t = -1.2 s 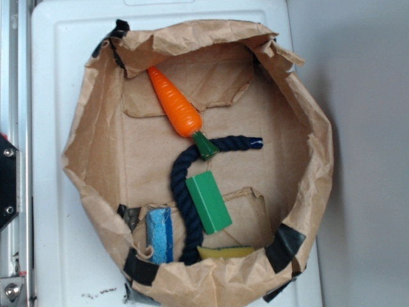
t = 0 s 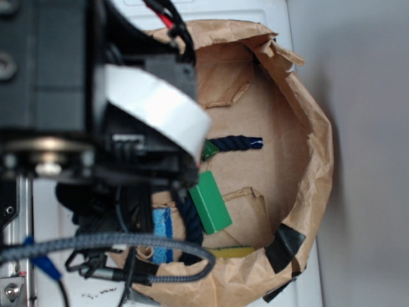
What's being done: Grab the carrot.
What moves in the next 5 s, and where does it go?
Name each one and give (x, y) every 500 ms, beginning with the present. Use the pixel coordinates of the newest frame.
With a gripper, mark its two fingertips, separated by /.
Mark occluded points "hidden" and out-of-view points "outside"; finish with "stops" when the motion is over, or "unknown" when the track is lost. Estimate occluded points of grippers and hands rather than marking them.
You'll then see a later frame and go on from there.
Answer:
robot's right gripper: (140, 145)/(119, 235) (140, 145)/(119, 235) (177, 149)/(155, 226) (194, 140)/(162, 204) (175, 121)/(136, 177) (166, 113)/(127, 169) (187, 120)/(147, 171) (200, 108)/(162, 155) (199, 101)/(160, 144) (193, 93)/(158, 135) (204, 112)/(179, 146)

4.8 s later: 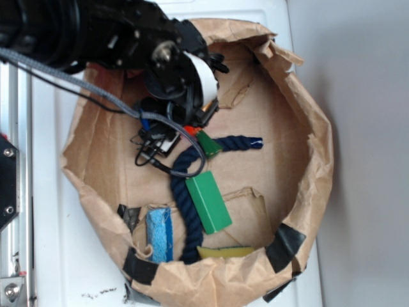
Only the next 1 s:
orange toy carrot: (183, 113) (182, 105) (181, 98)
robot's right gripper: (201, 108)/(172, 144) (198, 114)/(175, 149) (198, 103)/(187, 149)

